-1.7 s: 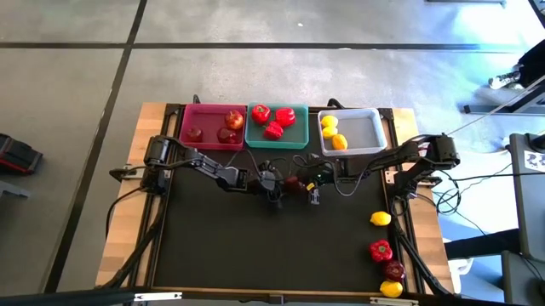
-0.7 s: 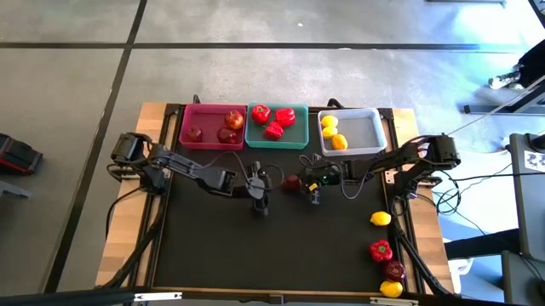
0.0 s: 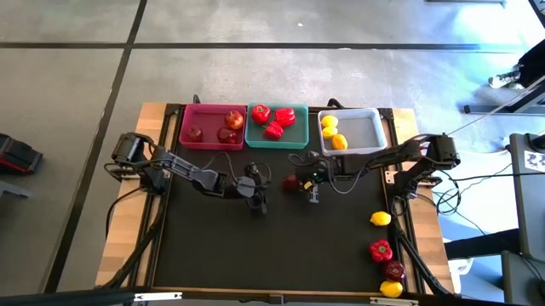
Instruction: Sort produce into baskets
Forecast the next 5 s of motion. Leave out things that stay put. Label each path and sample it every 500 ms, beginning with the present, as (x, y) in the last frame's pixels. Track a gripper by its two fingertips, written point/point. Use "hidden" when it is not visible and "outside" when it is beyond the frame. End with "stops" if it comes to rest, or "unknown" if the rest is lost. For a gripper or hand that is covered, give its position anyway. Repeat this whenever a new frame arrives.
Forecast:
left gripper: (271, 201)/(271, 181) (276, 202)/(278, 183) (282, 203)/(284, 185) (287, 202)/(286, 184) (290, 200)/(288, 182) (288, 199)/(287, 181) (287, 199)/(286, 181) (287, 198)/(285, 182) (289, 199)/(285, 180) (292, 200)/(286, 177) (293, 204)/(289, 182)
right gripper: (290, 190)/(290, 175) (293, 195)/(293, 179) (295, 198)/(295, 183) (293, 199)/(293, 183) (292, 199)/(292, 183) (291, 199)/(291, 181) (291, 200)/(291, 180) (299, 200)/(299, 178) (309, 198)/(308, 177) stops

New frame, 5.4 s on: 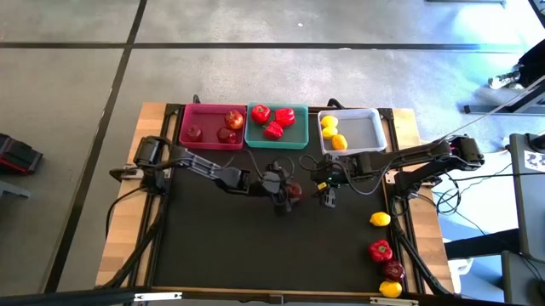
dark red apple: (293, 191) (293, 189) (290, 182) (266, 161) (236, 136) hidden hidden hidden hidden hidden hidden
left gripper: (300, 200)/(295, 180) (298, 198)/(295, 181) (295, 190)/(291, 176) (271, 168)/(267, 154) (240, 139)/(233, 126) (224, 123)/(216, 112) (220, 123)/(212, 112) (218, 127)/(210, 115) (218, 128)/(209, 116) (221, 128)/(209, 114) (223, 128)/(211, 113)
right gripper: (311, 196)/(309, 174) (310, 195)/(309, 173) (309, 194)/(308, 173) (306, 193)/(307, 172) (301, 193)/(304, 172) (296, 196)/(298, 175) (294, 196)/(297, 176) (293, 196)/(296, 176) (292, 196)/(295, 176) (292, 197)/(295, 176) (295, 200)/(298, 179)

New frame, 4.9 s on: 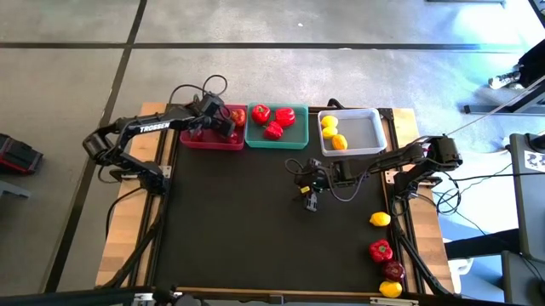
yellow lemon: (381, 218) (381, 218) (381, 218) hidden hidden hidden hidden hidden hidden (344, 163) (346, 147)
left gripper: (223, 128)/(209, 113) (225, 128)/(215, 111) (249, 156)/(244, 136) (258, 177)/(252, 157) (264, 190)/(258, 170) stops
right gripper: (292, 199)/(295, 178) (307, 203)/(307, 183) (336, 212)/(335, 193) (361, 224)/(352, 208) (379, 230)/(365, 217) (382, 229)/(368, 215) (384, 226)/(371, 215) (382, 225)/(373, 215) (365, 215)/(358, 204) (349, 186)/(346, 173) (343, 153)/(344, 140)

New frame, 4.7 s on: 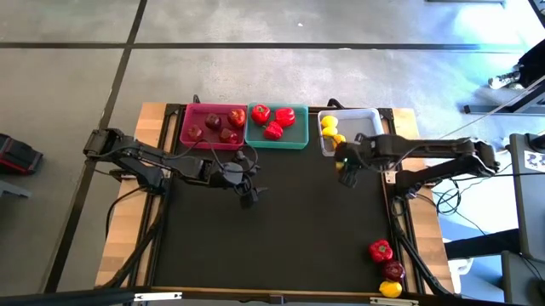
yellow lemon: (344, 163) (347, 136) (346, 128) (345, 126) (343, 124) (340, 120) stops
yellow lemon: (330, 132) (330, 132) (327, 130) (324, 127) stops
orange-yellow lemon: (339, 142) (339, 142) (336, 140) (332, 138) stops
right gripper: (342, 170)/(341, 156) (343, 142)/(346, 129) (342, 134)/(346, 122) (340, 132)/(345, 119) (339, 130)/(344, 117) (335, 126)/(341, 112) (331, 126)/(339, 110) (336, 133)/(342, 115) (347, 162)/(350, 142) (352, 194)/(352, 173) (364, 220)/(358, 201)

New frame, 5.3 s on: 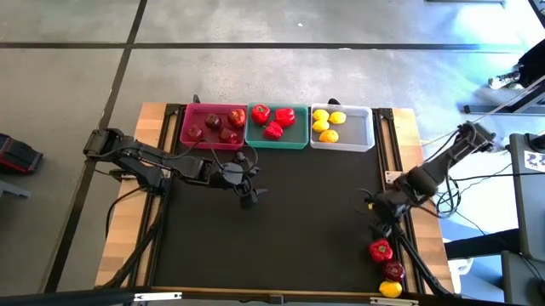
red bell pepper: (381, 251) (381, 251) (381, 251) (381, 251) (376, 247) (368, 241) (366, 240) (365, 240) (364, 240) (344, 228) (315, 207)
right gripper: (376, 234)/(364, 218) (387, 252)/(368, 241) (389, 255)/(369, 244) (388, 256)/(370, 245) (383, 253)/(367, 240) (376, 247)/(359, 231) (371, 244)/(352, 228) (369, 248)/(353, 231) (367, 249)/(355, 233) (344, 236)/(341, 219) (313, 216)/(318, 198)

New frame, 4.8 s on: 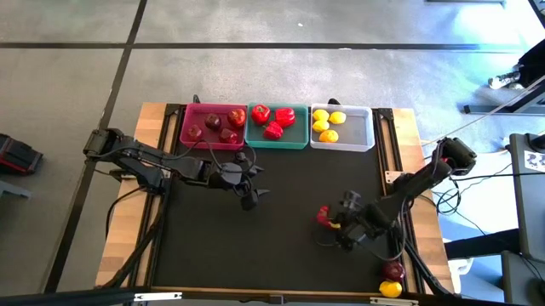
red bell pepper: (327, 217) (298, 193) (289, 185) (283, 184) (281, 185) (281, 184) stops
left gripper: (270, 190)/(264, 169) (271, 191)/(265, 171) (273, 192)/(269, 172) (274, 194)/(272, 174) (276, 195)/(274, 176) (278, 193)/(276, 176) (278, 192)/(277, 177) (278, 191)/(277, 177) (276, 197)/(273, 177) stops
right gripper: (324, 225)/(329, 207) (296, 201)/(303, 184) (288, 194)/(294, 177) (284, 192)/(289, 176) (284, 193)/(288, 177) (284, 193)/(288, 176) (284, 194)/(289, 173) (285, 194)/(290, 172) (288, 194)/(292, 172) (286, 194)/(290, 172) (282, 193)/(287, 172)

